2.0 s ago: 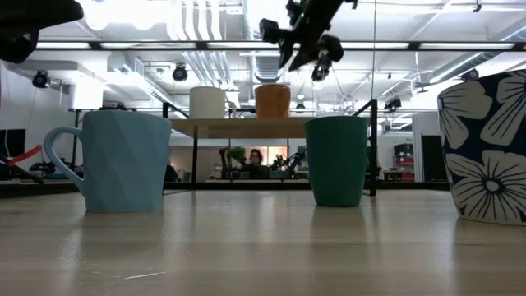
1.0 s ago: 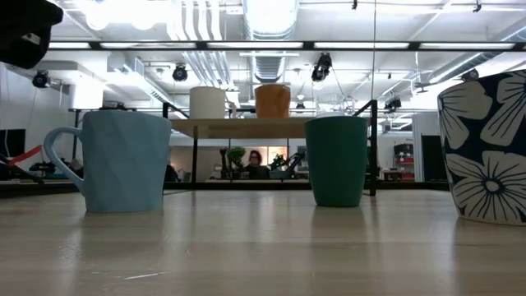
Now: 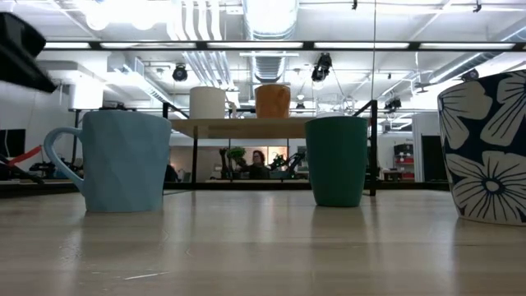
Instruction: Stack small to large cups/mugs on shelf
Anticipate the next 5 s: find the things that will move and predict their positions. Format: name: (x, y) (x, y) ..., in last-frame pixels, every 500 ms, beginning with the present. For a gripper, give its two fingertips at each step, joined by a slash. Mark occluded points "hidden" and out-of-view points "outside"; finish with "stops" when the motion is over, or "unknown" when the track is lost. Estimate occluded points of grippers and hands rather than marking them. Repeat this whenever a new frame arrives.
light blue faceted mug: (118, 161) (118, 161) (118, 161) (118, 161) (118, 161) (122, 159) (145, 125) (192, 43) (213, 69) (232, 79) (235, 86)
robot's left gripper: (53, 87)/(38, 82) (34, 134)/(32, 134) (42, 131)/(41, 128) (49, 128)/(47, 125) (70, 149)/(70, 148) (73, 151)/(72, 151) (99, 122)/(98, 122) (152, 45)/(152, 44) (183, 48)/(184, 48) (206, 68)/(208, 68) (202, 80)/(204, 80)

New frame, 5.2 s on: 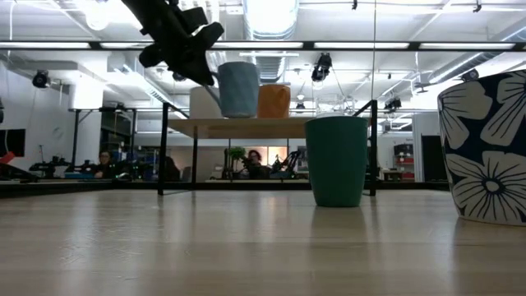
robot's left gripper: (207, 81)/(209, 81) (208, 85)/(210, 85) (208, 86)/(210, 86) (207, 90)/(209, 90) (205, 91)/(211, 91) (205, 82)/(215, 80) (186, 44)/(192, 35) (136, 28)/(128, 9) (127, 76)/(120, 66) (167, 100)/(156, 98) (177, 109)/(169, 109)

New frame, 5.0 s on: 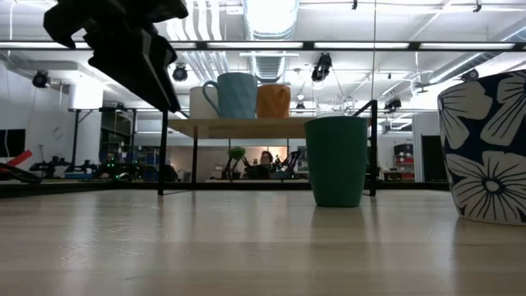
navy and white floral mug: (503, 148) (503, 148) (503, 148) (497, 149) (493, 149) (491, 149) (462, 80) (407, 44) (347, 32) (330, 50) (324, 75)
robot's left gripper: (177, 109)/(169, 109) (177, 109)/(171, 108) (175, 114)/(169, 115) (177, 113)/(171, 114) (177, 113)/(172, 114) (176, 115)/(170, 116) (174, 116)/(168, 118) (172, 118)/(167, 120) (169, 122)/(163, 125) (165, 129)/(159, 132) (173, 124)/(168, 126)
robot's right gripper: outside outside outside outside outside outside (522, 50)/(524, 54) (449, 23)/(452, 25) (370, 13)/(374, 15) (350, 39)/(353, 41) (336, 62)/(339, 62)

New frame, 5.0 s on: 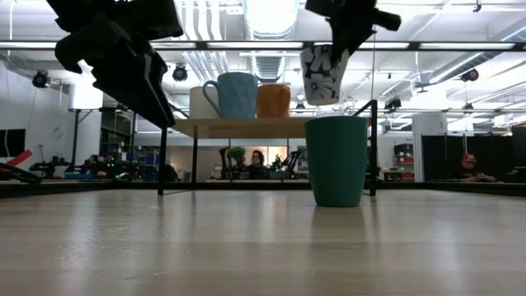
navy and white floral mug: (324, 75) (319, 77) (316, 83) (313, 89) (313, 92) (314, 93) (315, 95) (316, 96) stops
robot's right gripper: (336, 62)/(339, 62) (331, 65)/(334, 65) (332, 71)/(336, 72) (322, 74)/(326, 74) (322, 81)/(325, 82) (324, 82)/(328, 83) (324, 83)/(328, 84) (325, 84)/(329, 85) (325, 86)/(329, 86) (323, 86)/(332, 87) (321, 86)/(334, 87)

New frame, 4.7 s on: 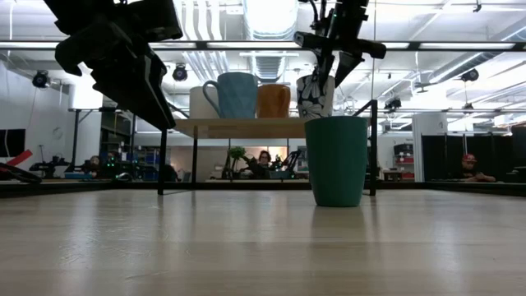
robot's left gripper: (173, 126)/(168, 127) (172, 126)/(168, 128) (167, 129)/(161, 130) (164, 116)/(141, 117) (167, 69)/(143, 66) (228, 65)/(211, 66) (260, 79)/(242, 84) (293, 57)/(285, 58) (287, 79)/(281, 80) (232, 111)/(222, 112) (167, 101)/(157, 102)
robot's right gripper: (322, 86)/(333, 87) (320, 82)/(334, 84) (312, 56)/(327, 61) (314, 2)/(326, 15) outside outside outside outside outside/(492, 135) (424, 63)/(401, 68) (402, 49)/(381, 55)

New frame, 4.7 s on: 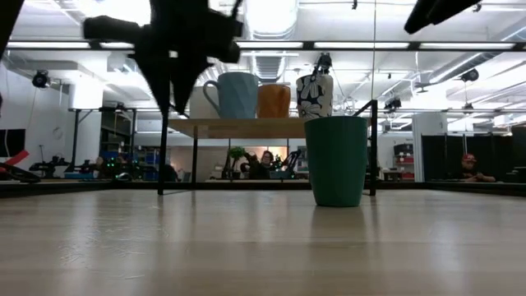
dark green cup: (337, 161) (337, 161) (337, 161) (337, 161) (337, 161) (337, 161) (341, 160) (347, 157) (362, 149) (376, 150) (382, 151)
robot's left gripper: (179, 114)/(169, 115) (159, 89)/(150, 90) (130, 94)/(122, 95) (124, 102)/(115, 104) (114, 115)/(104, 117) stops
robot's right gripper: (428, 26)/(407, 34) (386, 75)/(370, 78) (379, 105)/(360, 108) (357, 120)/(339, 121) (366, 116)/(349, 122) (367, 125)/(351, 130) (367, 128)/(354, 132) (372, 159)/(370, 159) (380, 144)/(380, 144) (396, 145)/(396, 145) (401, 147)/(401, 147)

